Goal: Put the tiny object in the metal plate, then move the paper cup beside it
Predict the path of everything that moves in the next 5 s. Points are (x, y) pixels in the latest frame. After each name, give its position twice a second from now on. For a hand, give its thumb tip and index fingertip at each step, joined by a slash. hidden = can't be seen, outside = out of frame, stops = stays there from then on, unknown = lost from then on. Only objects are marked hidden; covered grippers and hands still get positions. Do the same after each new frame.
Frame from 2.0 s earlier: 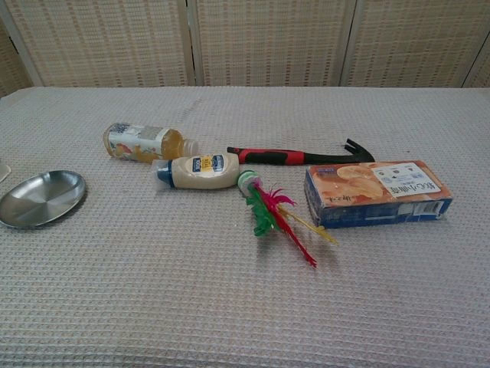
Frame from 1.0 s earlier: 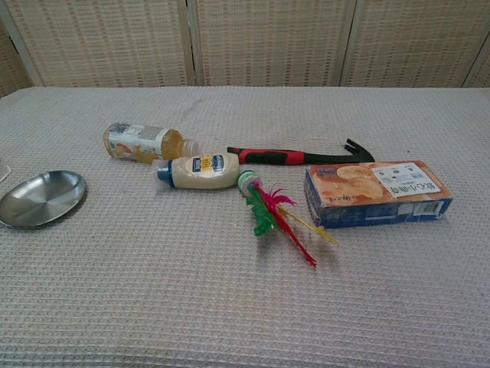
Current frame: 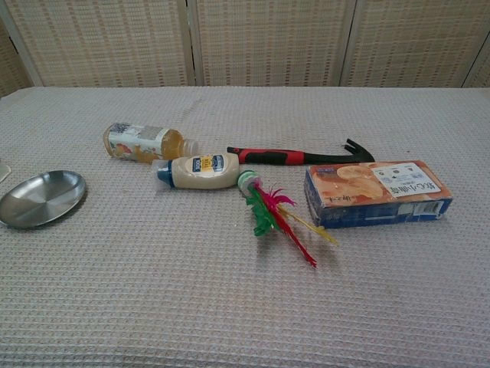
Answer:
small white die: hidden hidden hidden (11, 184) (42, 190) (56, 193) stops
left robot hand: outside outside outside (8, 191)/(17, 178) (37, 196)/(49, 180) (26, 188)/(53, 138) outside outside outside outside (0, 152)/(3, 143)

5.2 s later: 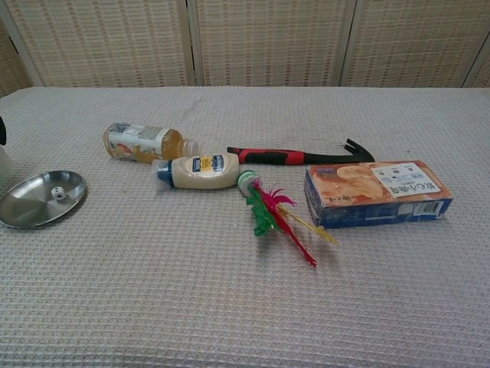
round metal plate: (41, 199) (41, 199) (38, 197) (33, 195) (29, 192) stops
white paper cup: (0, 161) (35, 165) (26, 176) (26, 180) (22, 178) (21, 176) (25, 178) (18, 175) (26, 187) (26, 216) (38, 221)
left robot hand: (0, 152)/(3, 143) (46, 153)/(55, 149) (39, 166)/(47, 162) (38, 171)/(46, 166) (34, 169)/(42, 165) (34, 168)/(42, 163) (37, 169)/(45, 165) (29, 166)/(37, 161) (34, 176)/(46, 171) (34, 208)/(54, 196) (14, 198)/(38, 162)

